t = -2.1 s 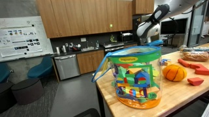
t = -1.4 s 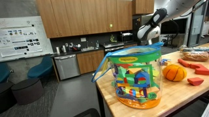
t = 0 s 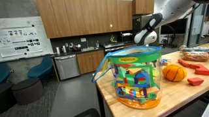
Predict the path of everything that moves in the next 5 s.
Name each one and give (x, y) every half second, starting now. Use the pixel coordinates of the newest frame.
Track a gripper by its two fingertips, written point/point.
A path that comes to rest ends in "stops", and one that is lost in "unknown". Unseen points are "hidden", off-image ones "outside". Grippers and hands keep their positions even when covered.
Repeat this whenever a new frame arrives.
gripper: (155, 67)/(147, 70) (155, 69)/(147, 72) (157, 70)/(149, 72) (160, 72)/(151, 74) (158, 71)/(149, 74) (156, 70)/(147, 71) (153, 70)/(147, 71) (151, 70)/(147, 71) (152, 71)/(149, 72) (156, 62)/(153, 62) (159, 48)/(155, 49)

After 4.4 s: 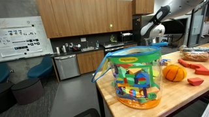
green arch block: hidden hidden hidden (145, 25) (136, 29) (126, 32) (129, 40) (131, 45) (131, 49) hidden hidden
gripper: (156, 64)/(152, 65) (158, 51)/(154, 52) (159, 37)/(155, 39) (150, 26)/(147, 28) (137, 25)/(135, 28) (130, 32)/(128, 35) (133, 40)/(132, 43) (136, 44)/(136, 46) (134, 49)/(135, 52) (134, 49)/(135, 52) (137, 47)/(135, 52)

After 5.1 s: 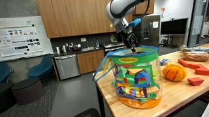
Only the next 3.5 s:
clear plastic bag of toy blocks: (135, 76) (135, 76) (136, 76) (136, 76) (136, 76) (136, 73) (137, 69) (138, 68)
gripper: (138, 47)/(135, 51) (144, 42)/(138, 47) (145, 41)/(138, 46) (143, 44)/(137, 49) (142, 49)/(138, 52) (138, 50)/(138, 50) (137, 45)/(136, 46) (136, 44)/(134, 46)

